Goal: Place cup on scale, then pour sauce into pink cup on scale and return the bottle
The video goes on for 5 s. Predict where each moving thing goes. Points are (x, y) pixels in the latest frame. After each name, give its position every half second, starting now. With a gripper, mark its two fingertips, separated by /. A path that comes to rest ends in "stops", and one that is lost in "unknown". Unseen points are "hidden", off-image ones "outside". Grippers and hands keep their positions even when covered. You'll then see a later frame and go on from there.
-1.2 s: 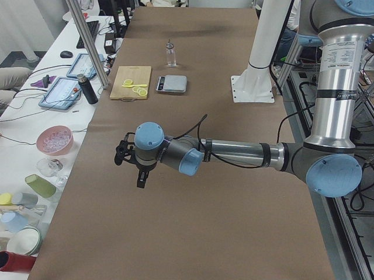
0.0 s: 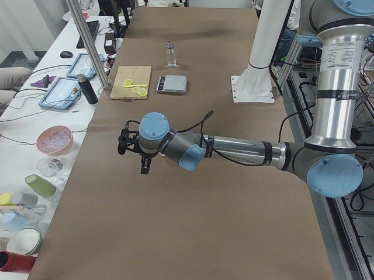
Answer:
robot's left gripper: (144, 169)/(147, 149) (144, 151)/(148, 134) (145, 141)/(150, 126) (149, 141)/(155, 127) (149, 149)/(156, 136) (149, 154)/(156, 141) (148, 157)/(156, 144) (149, 156)/(157, 143) (151, 156)/(159, 144) stops
robot's right gripper: (181, 5)/(179, 0) (184, 12)/(179, 9) (184, 17)/(177, 14) (182, 25)/(174, 21) (181, 33)/(173, 29) (183, 41)/(174, 38) (183, 45)/(174, 42) (184, 48)/(176, 44) (185, 52)/(176, 48) (182, 55)/(174, 51) (181, 55)/(172, 52)

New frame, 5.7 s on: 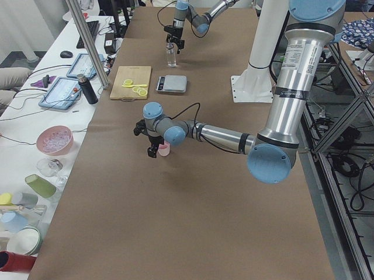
pink plastic cup: (162, 146) (162, 146) (163, 146) (163, 146) (163, 144) (163, 140) (162, 125) (163, 100) (171, 87) (174, 81) (174, 78)
robot's left gripper: (155, 158)/(162, 146) (155, 158)/(163, 146) (156, 158)/(163, 147) (157, 158)/(163, 149) (160, 154)/(161, 153) (160, 152)/(160, 151) (158, 129)/(158, 128) (160, 107)/(160, 106) (170, 92)/(170, 92) (177, 84)/(177, 84) (175, 79)/(175, 78)
robot's right gripper: (178, 55)/(170, 51) (177, 56)/(168, 52) (176, 56)/(167, 52) (175, 57)/(167, 53) (174, 57)/(168, 54) (174, 57)/(168, 54) (172, 56)/(167, 54) (169, 55)/(164, 52) (167, 52)/(162, 48) (166, 51)/(161, 46) (165, 51)/(159, 46)

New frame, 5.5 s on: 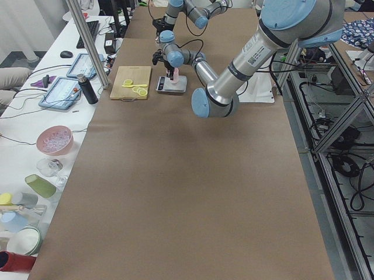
robot's left gripper: (172, 81)/(172, 80) (172, 81)/(172, 81) (170, 81)/(173, 72) (168, 80)/(171, 69) (160, 85)/(164, 73) (153, 97)/(158, 85) (151, 113)/(156, 100) (145, 125)/(151, 112) (145, 136)/(151, 122) (147, 149)/(153, 134) (143, 163)/(148, 145)

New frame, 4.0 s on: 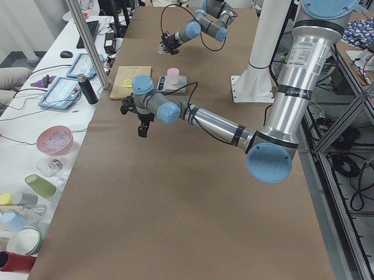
robot's left gripper: (145, 137)/(152, 123) (147, 150)/(153, 134) (143, 164)/(148, 145) (143, 175)/(147, 155) (143, 178)/(148, 158) (143, 179)/(147, 159) (144, 181)/(148, 161) stops

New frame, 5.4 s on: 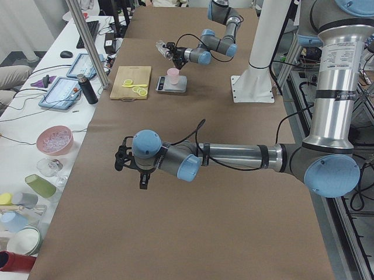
clear glass sauce bottle: (164, 50) (164, 49) (163, 48) (163, 47) (163, 46) (161, 45) (160, 43) (158, 42) (157, 40) (159, 44) (162, 49)
robot's right gripper: (167, 55)/(164, 48) (167, 54)/(164, 47) (167, 54)/(164, 47) (167, 53)/(163, 46) (166, 51)/(163, 45) (165, 51)/(162, 44) (163, 49)/(160, 42) (161, 46)/(158, 40) (160, 46)/(157, 39) (161, 47)/(158, 40) (165, 54)/(162, 45)

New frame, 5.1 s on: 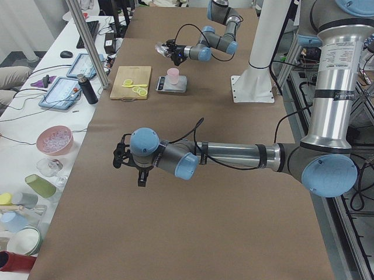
clear glass sauce bottle: (162, 50) (157, 46) (152, 42) (152, 38) (153, 36) (157, 35) (160, 34) (163, 33) (166, 32) (166, 34) (167, 36)
robot's left gripper: (143, 181)/(147, 161) (141, 179)/(146, 159) (137, 176)/(142, 156) (136, 177)/(142, 156) (133, 174)/(140, 154) (132, 171)/(139, 151) stops
robot's right gripper: (166, 55)/(163, 47) (163, 54)/(159, 45) (154, 48)/(151, 40) (153, 39)/(151, 33) (154, 39)/(153, 34) (158, 38)/(157, 34) (162, 38)/(160, 33) (165, 36)/(163, 31) (167, 35)/(166, 30) (168, 37)/(166, 32) (168, 39)/(166, 34)

